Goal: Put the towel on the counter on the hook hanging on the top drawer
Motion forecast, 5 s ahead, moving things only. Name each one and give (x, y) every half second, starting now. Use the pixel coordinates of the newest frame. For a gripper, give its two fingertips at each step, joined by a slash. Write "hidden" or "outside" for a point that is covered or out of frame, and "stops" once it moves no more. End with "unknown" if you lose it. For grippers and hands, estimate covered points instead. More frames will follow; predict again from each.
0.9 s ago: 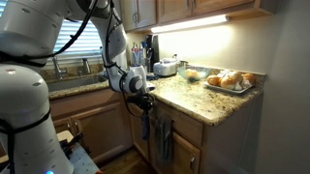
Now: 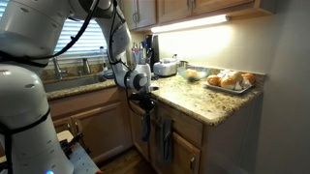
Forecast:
gripper: (148, 114)/(148, 114) (149, 116)/(149, 116) (150, 117)/(149, 117) (150, 115)/(149, 115) (151, 113)/(150, 113) (153, 114)/(152, 114) (153, 117)/(152, 117) (154, 118)/(152, 117) (158, 117)/(152, 115) (153, 115)/(143, 113) (148, 109)/(138, 107)

